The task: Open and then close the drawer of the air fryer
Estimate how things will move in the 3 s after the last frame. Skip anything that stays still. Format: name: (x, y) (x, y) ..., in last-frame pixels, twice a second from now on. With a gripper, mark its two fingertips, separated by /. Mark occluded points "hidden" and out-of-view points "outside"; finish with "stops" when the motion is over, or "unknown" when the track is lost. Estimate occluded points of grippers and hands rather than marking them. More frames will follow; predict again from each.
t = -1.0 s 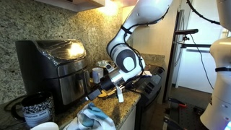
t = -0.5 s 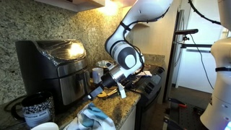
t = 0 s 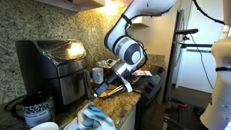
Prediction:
gripper: (95, 94)/(92, 100) (99, 89)/(96, 93) (104, 80)/(99, 85) (105, 78)/(101, 84) (106, 62)/(102, 67) (115, 52)/(110, 58) (117, 52)/(112, 57)

